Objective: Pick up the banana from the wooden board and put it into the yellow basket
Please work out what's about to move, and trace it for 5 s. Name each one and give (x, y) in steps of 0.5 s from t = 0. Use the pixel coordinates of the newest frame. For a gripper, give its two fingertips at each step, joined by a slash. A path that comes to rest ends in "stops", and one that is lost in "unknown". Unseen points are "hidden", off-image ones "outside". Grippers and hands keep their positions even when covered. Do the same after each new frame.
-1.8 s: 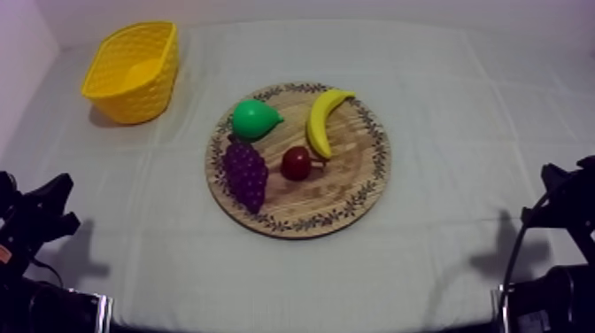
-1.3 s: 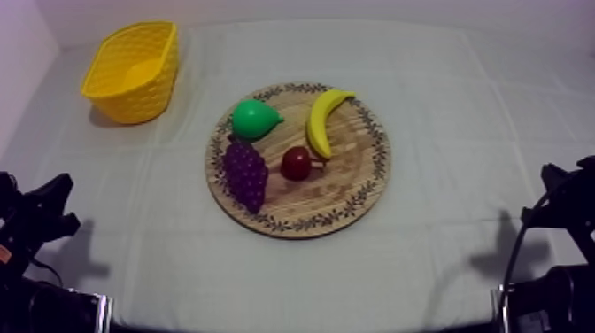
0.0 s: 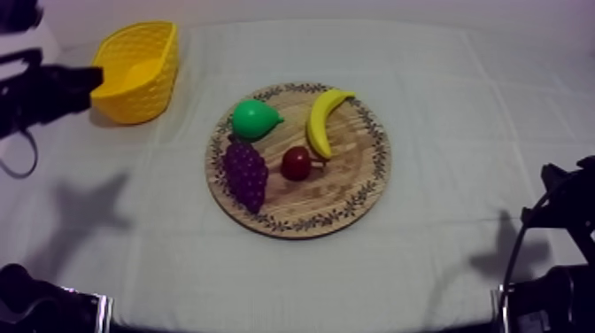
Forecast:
robot's left gripper: (100, 81)/(100, 81) (216, 13)/(216, 13) (312, 26)/(312, 27) (325, 79)/(328, 80) (304, 98)/(312, 100) (303, 93)/(313, 96) (304, 92)/(325, 98) (288, 91)/(340, 103) (291, 96)/(346, 110) (296, 110)/(347, 125) (301, 115)/(346, 128)

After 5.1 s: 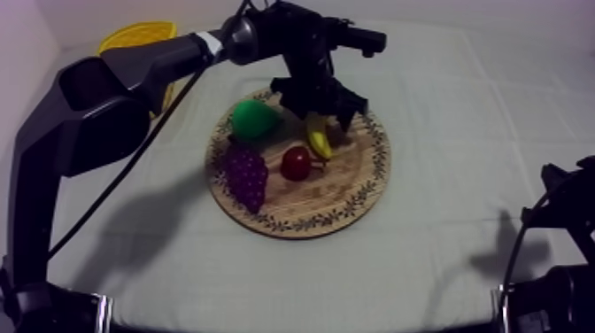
yellow banana: (323, 120) (323, 121) (322, 102) (320, 68) (199, 3) (112, 35) (118, 39) (124, 47) (127, 59) (121, 71) (120, 74)
robot's left gripper: (303, 116)/(345, 128) (310, 121)/(331, 127) (310, 118)/(330, 123) (303, 64)/(325, 67) (187, 6)/(208, 3) (100, 48)/(119, 41) (105, 53)/(124, 46) (116, 57)/(133, 51) (122, 65)/(141, 59) (120, 62)/(140, 55) (101, 41)/(108, 38)

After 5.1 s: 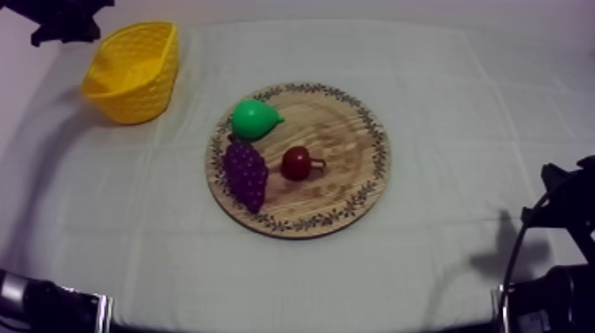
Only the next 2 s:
robot's left gripper: (93, 40)/(97, 38) (43, 70)/(44, 70) (44, 145)/(45, 145) (61, 181)/(61, 181) (60, 185)/(60, 185)

